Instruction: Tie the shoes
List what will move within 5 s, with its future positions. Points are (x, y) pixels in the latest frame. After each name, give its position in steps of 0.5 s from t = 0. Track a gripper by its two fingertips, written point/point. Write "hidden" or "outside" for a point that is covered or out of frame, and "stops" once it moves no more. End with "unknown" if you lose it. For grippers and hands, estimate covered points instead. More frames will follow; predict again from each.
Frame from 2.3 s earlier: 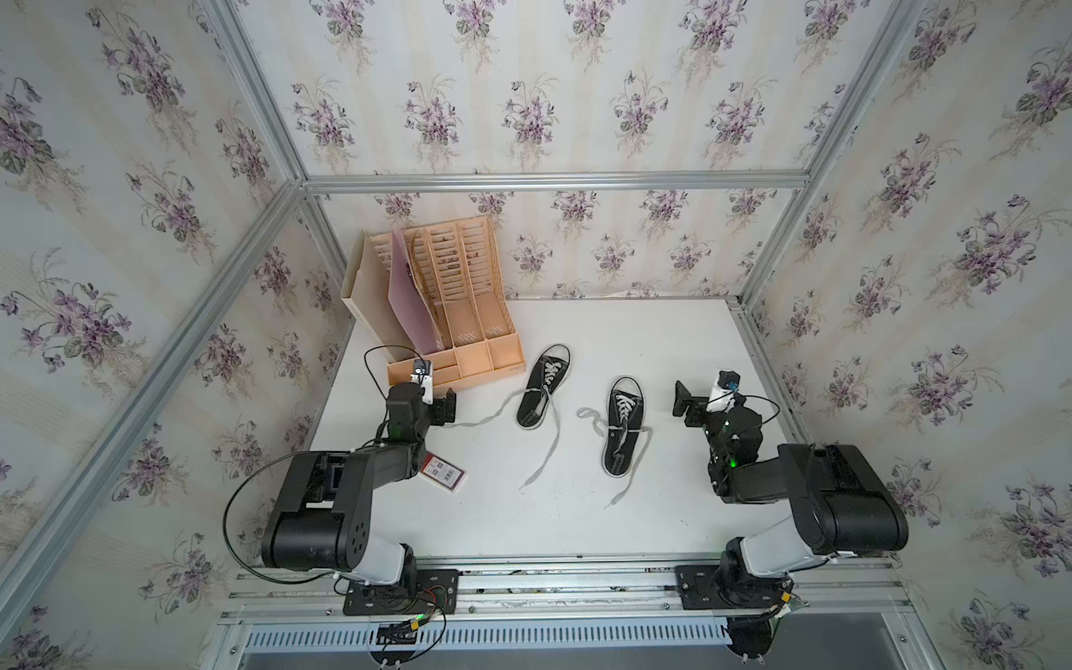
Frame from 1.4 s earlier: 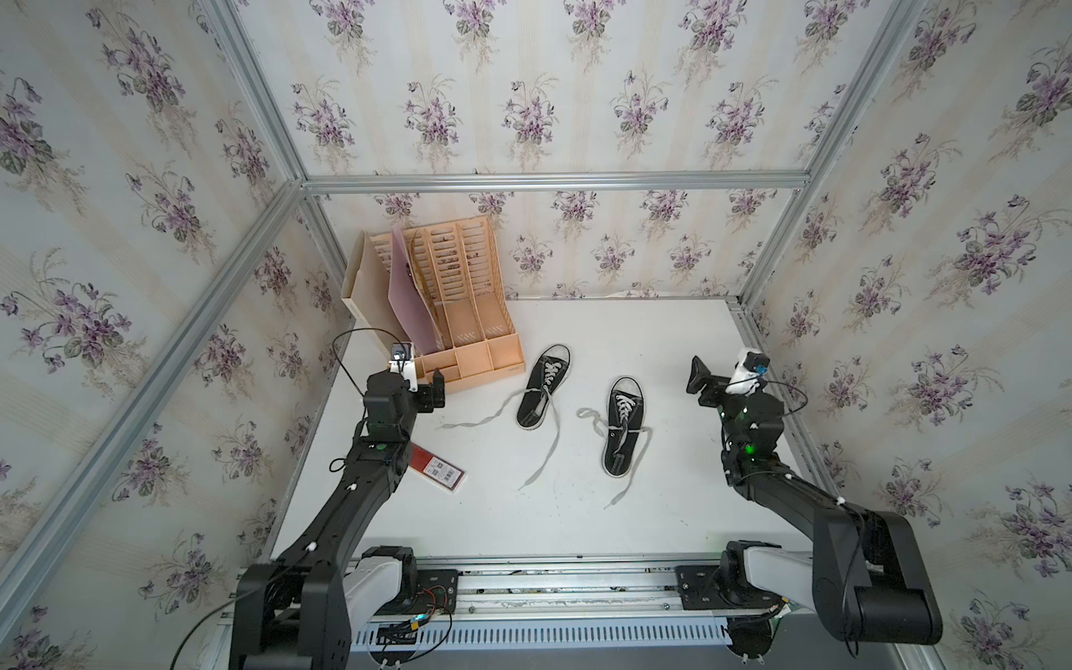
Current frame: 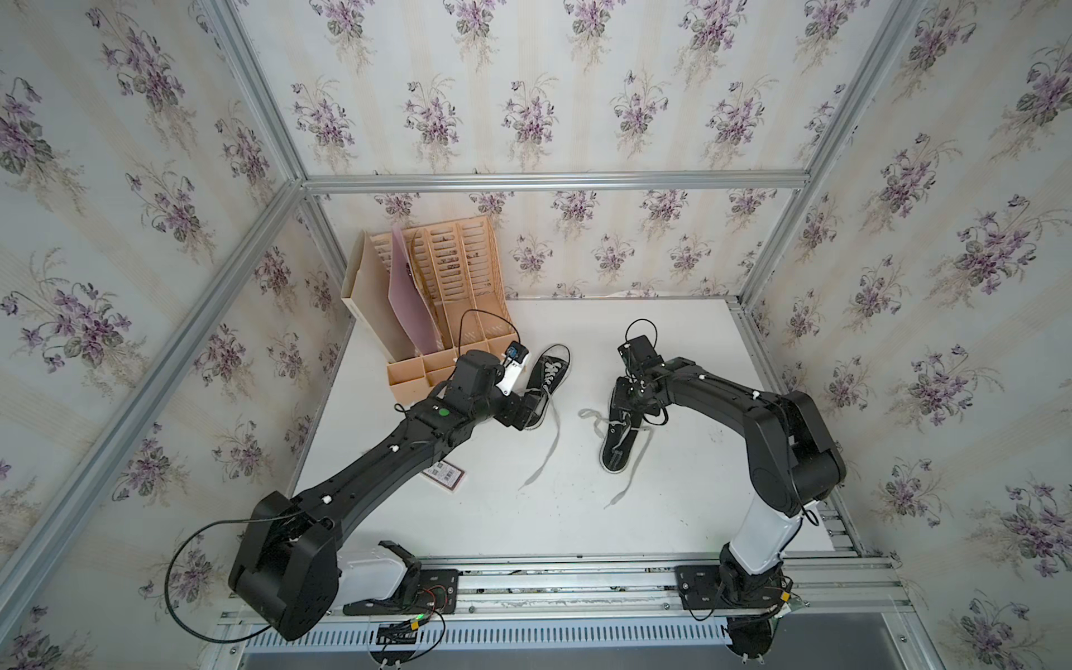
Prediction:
robot's left gripper: (503, 377)/(537, 400) (555, 387)/(578, 415) (591, 398)/(605, 421) (600, 406)/(610, 423) (602, 410)/(607, 419) (595, 403)/(598, 406) (575, 407)/(581, 411) (580, 405)/(591, 412) (586, 414)/(594, 420) (582, 413)/(591, 420) (585, 411)/(588, 413)

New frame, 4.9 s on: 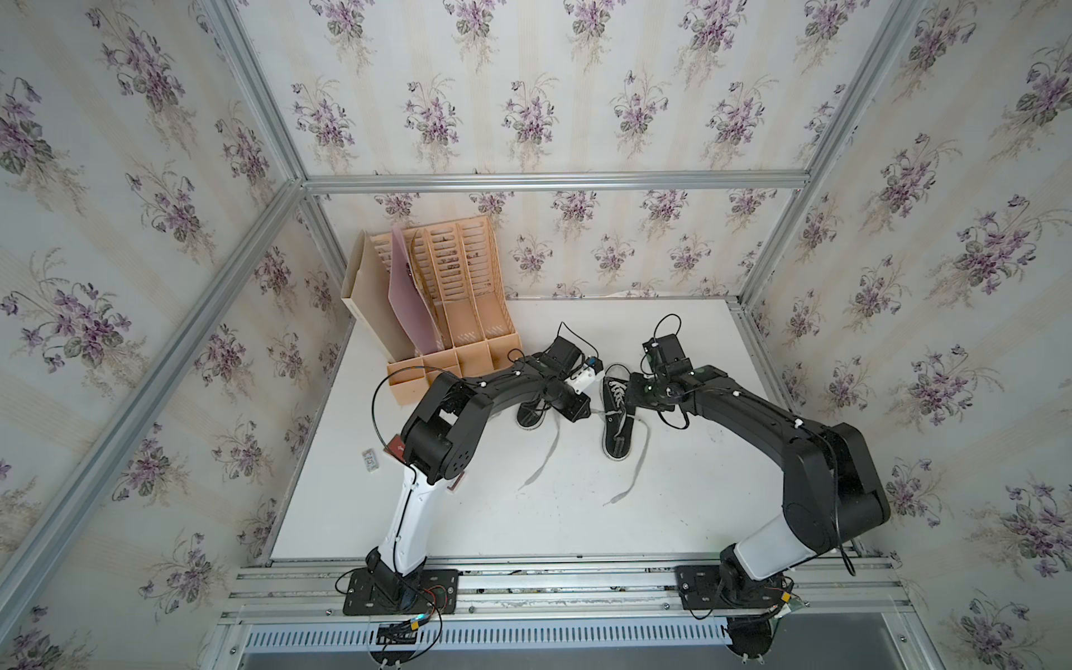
robot's left gripper: (585, 412)/(589, 415) (586, 401)/(591, 405) (584, 407)/(591, 413) (580, 405)/(586, 410) (583, 411)/(590, 417) (585, 413)/(585, 413) (581, 405)/(581, 405) (581, 409)/(581, 409) (575, 410)/(585, 415) (591, 418)/(600, 424) (599, 433)/(605, 437)

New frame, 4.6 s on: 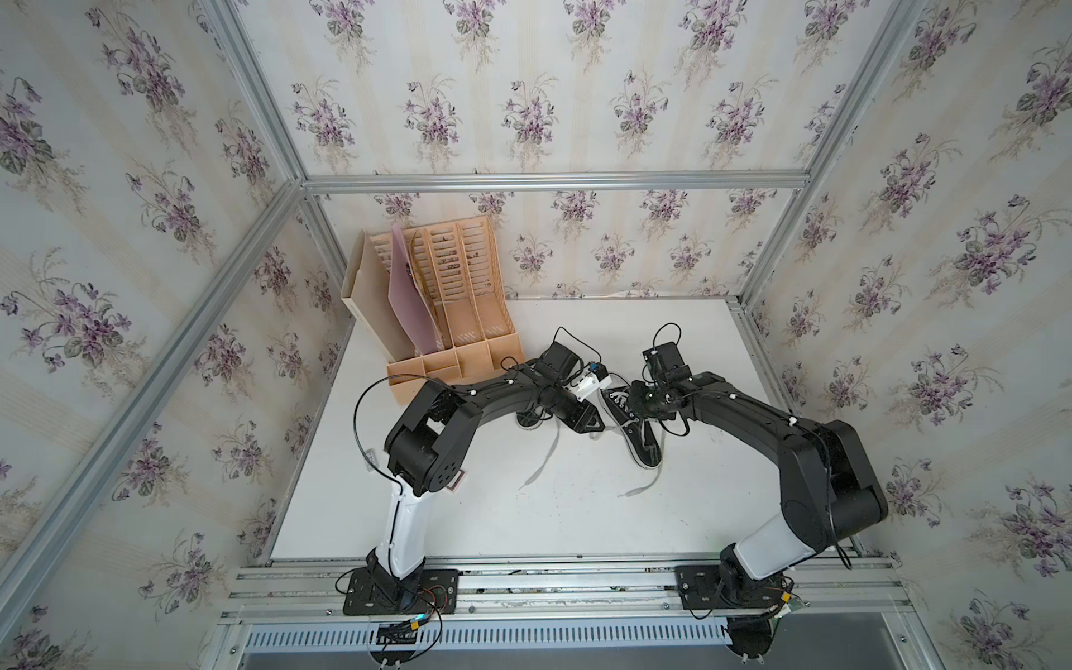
robot's left gripper: (595, 423)/(603, 429) (600, 434)/(605, 438) (599, 430)/(605, 434) (600, 424)/(600, 424) (596, 414)/(596, 414) (596, 408)/(596, 408) (592, 393)/(592, 394) stops
robot's right gripper: (628, 402)/(643, 406) (629, 402)/(644, 406) (629, 401)/(644, 406) (629, 401)/(644, 406) (617, 401)/(635, 404) (632, 396)/(634, 397) (640, 409)/(642, 410) (625, 394)/(643, 402) (605, 383)/(614, 406) (593, 392)/(600, 415) (589, 396)/(590, 401)

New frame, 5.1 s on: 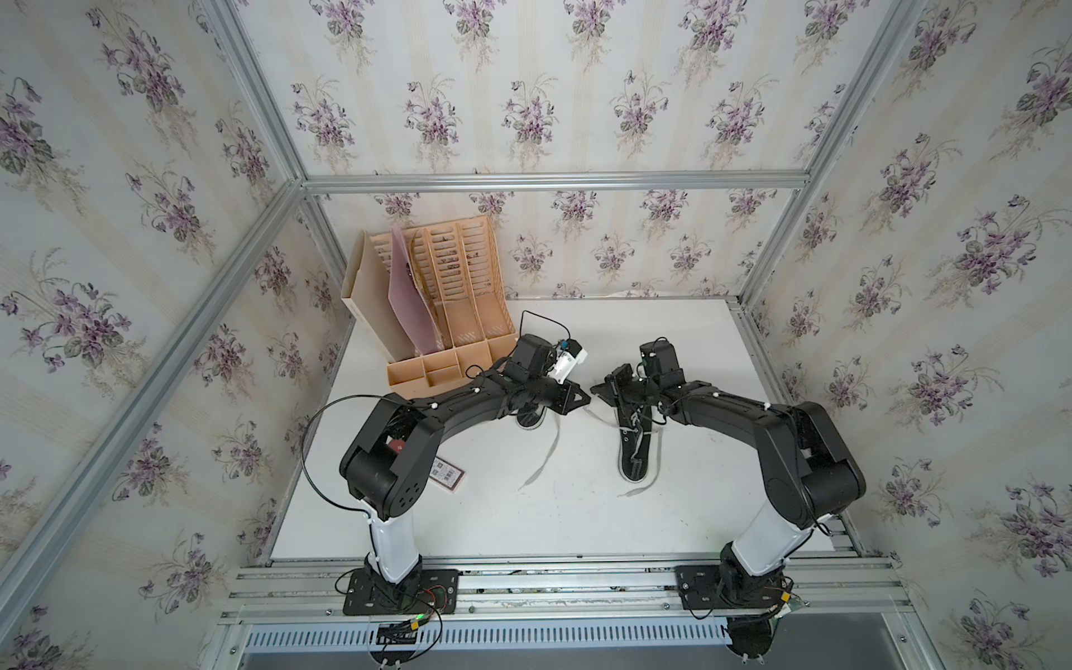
robot's left gripper: (589, 400)/(589, 401) (588, 385)/(600, 392) (614, 384)/(624, 391) (626, 391)/(627, 392) (624, 385)/(626, 386) (623, 388)/(626, 389) (622, 389)/(625, 390) (620, 389)/(624, 390) (621, 387)/(625, 388) (622, 392)/(626, 394) (628, 393)/(632, 396)
robot's right gripper: (592, 389)/(593, 390) (609, 362)/(609, 362) (616, 360)/(616, 361) (624, 361)/(624, 362) (655, 396)/(672, 407) (645, 463)/(659, 469) (652, 456)/(669, 466) (655, 467)/(667, 474) (668, 460)/(670, 460) (655, 390)/(656, 391) (642, 378)/(643, 378)

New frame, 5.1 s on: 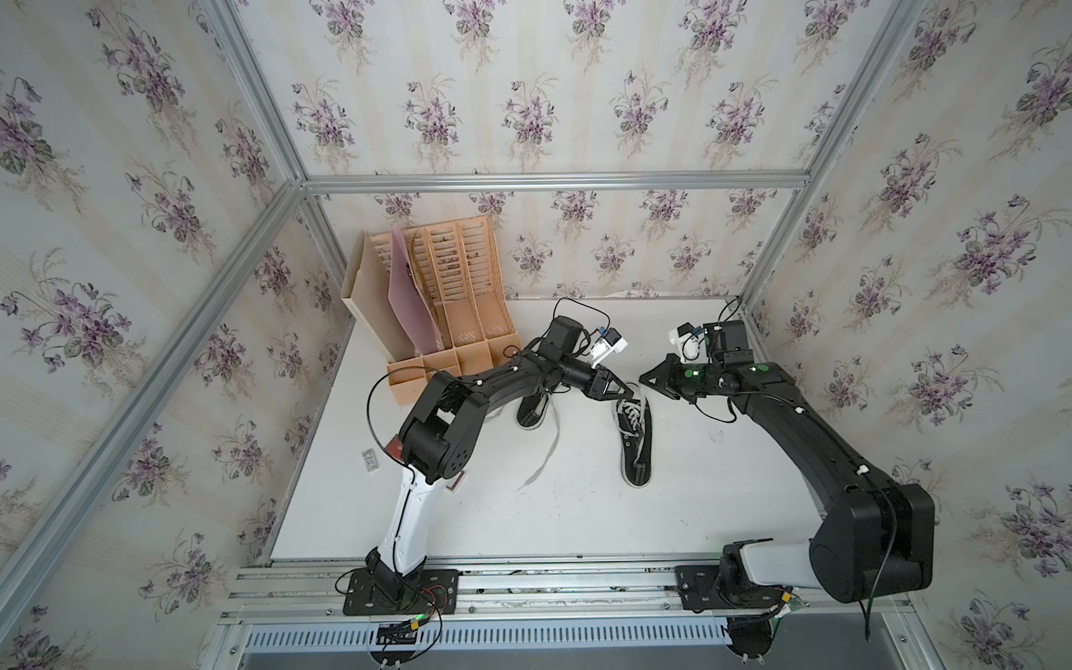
robot's right gripper: (641, 379)/(642, 379) (639, 383)/(639, 383) (637, 384)/(638, 384) (648, 384)/(649, 384) (661, 374)/(662, 374) (655, 356)/(656, 356) (648, 367)/(649, 367) (640, 365)/(641, 365) (638, 363)/(638, 363) (640, 358)/(641, 358) (647, 358)/(662, 359)

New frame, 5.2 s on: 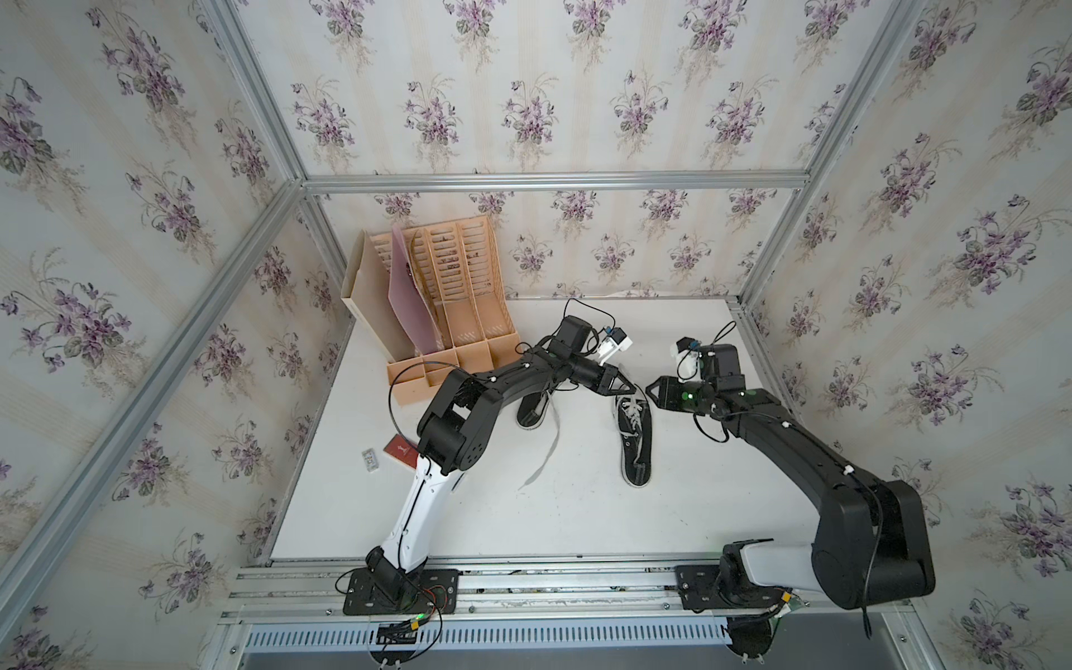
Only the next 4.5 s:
robot's right gripper: (646, 390)/(660, 392) (639, 400)/(647, 403) (633, 402)/(641, 404) (628, 403)/(636, 405) (632, 399)/(633, 399) (649, 391)/(650, 392) (640, 398)/(641, 398) (642, 410)/(643, 410) (642, 417)/(648, 417) (635, 416)/(654, 417)

